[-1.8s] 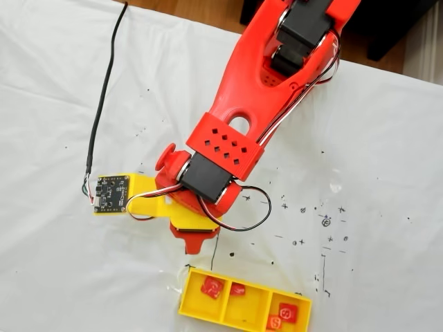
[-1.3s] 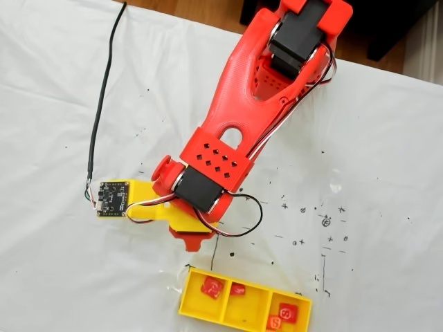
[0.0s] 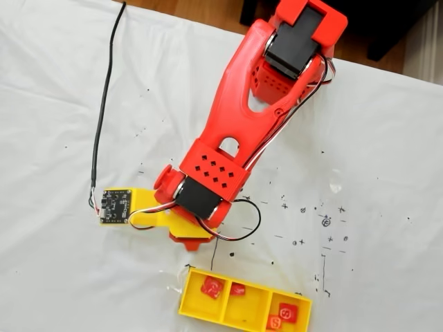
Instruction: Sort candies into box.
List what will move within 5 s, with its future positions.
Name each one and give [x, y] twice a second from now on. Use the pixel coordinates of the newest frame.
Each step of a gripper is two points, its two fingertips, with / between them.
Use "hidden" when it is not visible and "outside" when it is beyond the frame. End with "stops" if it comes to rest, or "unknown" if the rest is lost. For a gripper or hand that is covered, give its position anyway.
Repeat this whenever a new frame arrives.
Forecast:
orange wrapped candy: hidden hidden hidden hidden [248, 275] [248, 292] [248, 299] [244, 298] [239, 302] stops
red and yellow robot gripper: [192, 248]/[192, 211] [190, 250]/[192, 212] [192, 251]/[192, 213] [200, 228]/[200, 216] [231, 270]/[232, 256] [246, 308]/[248, 292] [246, 315]/[247, 300] [251, 319]/[247, 296] [260, 331]/[247, 296] [234, 270]/[235, 260] [186, 199]/[186, 190]

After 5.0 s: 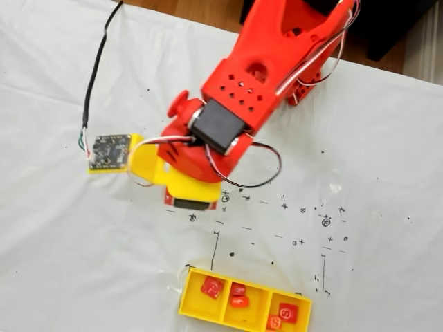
orange wrapped candy: hidden [174, 187] [174, 187] hidden hidden hidden hidden hidden hidden hidden [204, 283]
red and yellow robot gripper: [186, 199]/[186, 190] [182, 178]/[183, 170] [174, 192]/[174, 171] [174, 213]/[172, 173] [172, 215]/[171, 176] [176, 215]/[174, 178] [178, 216]/[176, 180] [177, 217]/[175, 180] [175, 205]/[174, 181] [179, 217]/[180, 204] [195, 273]/[197, 259]

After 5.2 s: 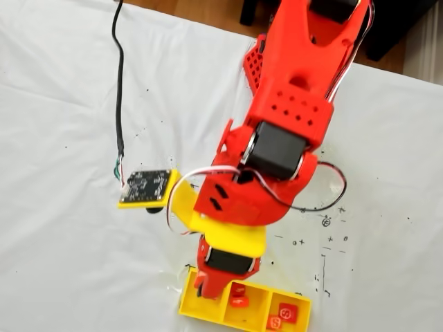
orange wrapped candy: [204, 283] [204, 301] [208, 307] [208, 305] hidden hidden hidden [208, 299] stops
red and yellow robot gripper: [201, 295]/[204, 281] [201, 312]/[204, 299] [206, 320]/[208, 305] [206, 317]/[208, 303] [209, 325]/[208, 302] [215, 331]/[208, 302] [233, 289]/[227, 267] [259, 219]/[259, 209] [274, 176]/[275, 169] [276, 170]/[277, 163] [276, 171]/[276, 165]

